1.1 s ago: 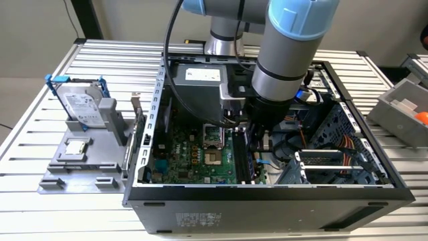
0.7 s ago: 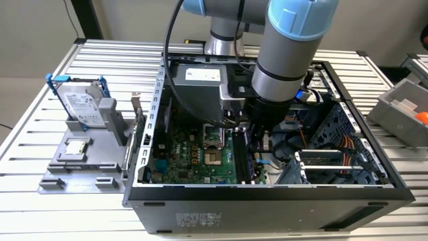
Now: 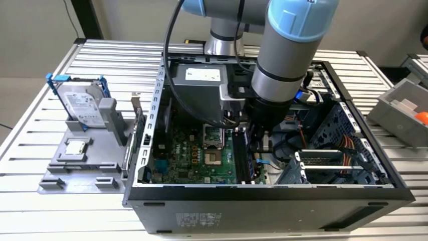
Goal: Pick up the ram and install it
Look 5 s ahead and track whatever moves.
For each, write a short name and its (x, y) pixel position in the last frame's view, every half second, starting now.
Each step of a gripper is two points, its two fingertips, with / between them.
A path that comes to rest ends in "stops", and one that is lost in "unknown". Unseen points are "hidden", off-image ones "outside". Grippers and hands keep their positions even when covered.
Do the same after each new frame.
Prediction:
gripper: (251, 150)/(251, 150) (251, 151)/(251, 151) (250, 152)/(250, 152) (250, 153)/(250, 153) (251, 151)/(251, 151) (252, 148)/(252, 148) (252, 146)/(252, 146) (253, 144)/(253, 144) (253, 142)/(253, 142) (254, 140)/(254, 140) (255, 139)/(255, 139)

